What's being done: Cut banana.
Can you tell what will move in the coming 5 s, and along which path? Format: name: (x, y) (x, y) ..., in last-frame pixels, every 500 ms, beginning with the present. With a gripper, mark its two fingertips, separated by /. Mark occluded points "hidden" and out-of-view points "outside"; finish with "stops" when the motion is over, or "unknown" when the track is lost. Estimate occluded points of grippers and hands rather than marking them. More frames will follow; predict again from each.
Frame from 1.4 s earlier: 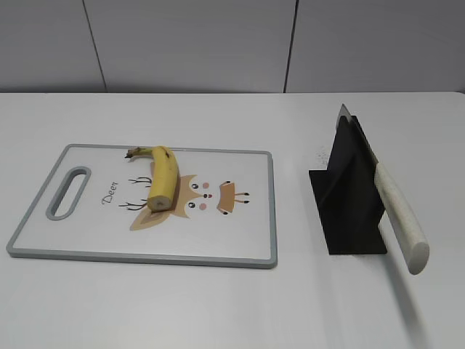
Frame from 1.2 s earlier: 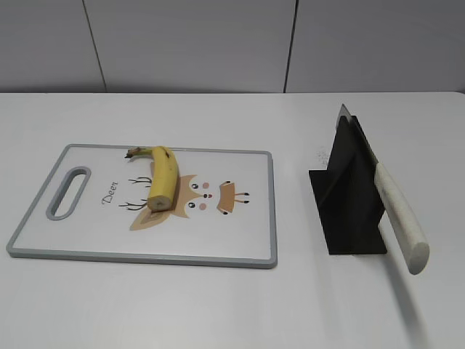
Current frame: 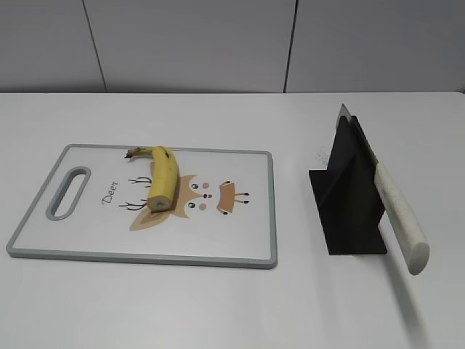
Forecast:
white-handled knife: (381, 186) (381, 186) (381, 186) (381, 186) (381, 186) (381, 186) (381, 186) (381, 186) (382, 183) (386, 165) (403, 135)
robot's right gripper: outside outside outside outside (450, 221)/outside (388, 215)/(440, 215) (370, 234)/(412, 235) (383, 241)/(399, 241) (383, 241)/(399, 241) (389, 207)/(405, 208) (414, 178)/(431, 179)

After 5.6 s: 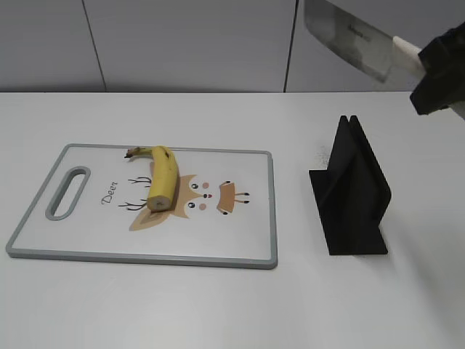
white-handled knife: (396, 63) (357, 2) (284, 22) (232, 52) (190, 76) (174, 95) (166, 98) (166, 121) (176, 164) (178, 174) (178, 173)
robot's left gripper: outside outside outside outside (45, 51)/(46, 99) (63, 66)/(63, 110) (79, 95)/(80, 118) (94, 133)/(94, 134) (107, 184)/(107, 184) (116, 191)/(116, 191) (117, 189)/(117, 190)
robot's right gripper: (423, 106)/(438, 103) (379, 43)/(389, 36) (336, 53)/(342, 45) (311, 82)/(312, 72) (271, 93)/(270, 83) (249, 110)/(247, 101) (239, 113)/(237, 104) (239, 132)/(238, 123) (242, 175)/(241, 166) (244, 182)/(243, 173) (243, 180)/(242, 171)

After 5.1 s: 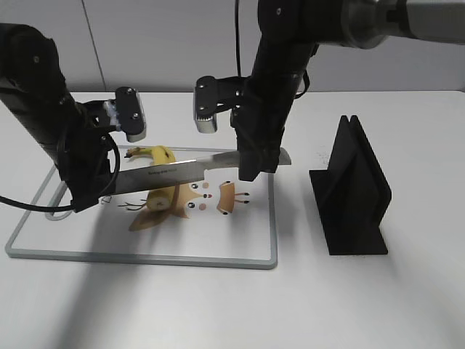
white-handled knife: (178, 172) (178, 176) (181, 184) (182, 190) (176, 189) (174, 174) (169, 149) (167, 129) (184, 106) (220, 56) (291, 27)
robot's left gripper: (117, 189)/(117, 189) (117, 192)/(117, 193) (121, 199)/(121, 200) (126, 208)/(126, 209) (118, 208)/(118, 208) (111, 195)/(111, 195) (102, 176)/(102, 176) (82, 135)/(82, 149) (52, 52)/(61, 112) outside outside
robot's right gripper: (243, 179)/(242, 171) (244, 185)/(243, 176) (243, 192)/(242, 184) (245, 206)/(244, 198) (240, 200)/(240, 192) (239, 187)/(238, 178) (239, 167)/(238, 158) (239, 137)/(238, 127) (246, 120)/(245, 110) (267, 66)/(275, 59) (295, 52)/(308, 50)

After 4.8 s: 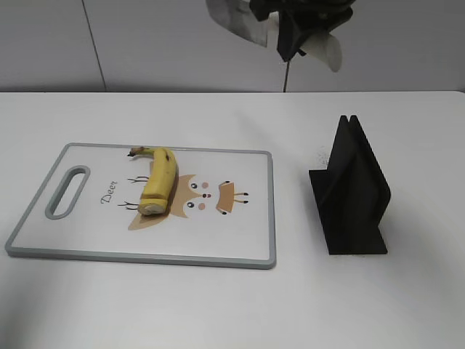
white-handled knife: (270, 28) (334, 27) (362, 82) (372, 109) (371, 127) (371, 149) (373, 156) (381, 167) (380, 177) (378, 181) (378, 182)
robot's right gripper: (285, 56)/(297, 53) (340, 56)/(353, 55) (376, 116)/(390, 116) (375, 136)/(389, 137) (378, 138)/(392, 138) (373, 175)/(387, 176) (371, 189)/(385, 188) (393, 200)/(410, 200) (387, 213)/(403, 214) (363, 208)/(425, 209) (370, 182)/(430, 181)

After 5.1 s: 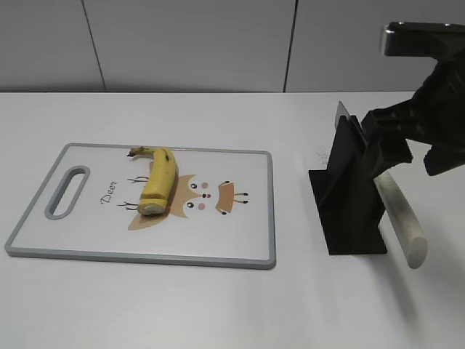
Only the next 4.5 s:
robot's right gripper: (370, 177)/(429, 176) (370, 160)/(425, 158) (375, 162)/(429, 157) (414, 161)/outside outside outside stops

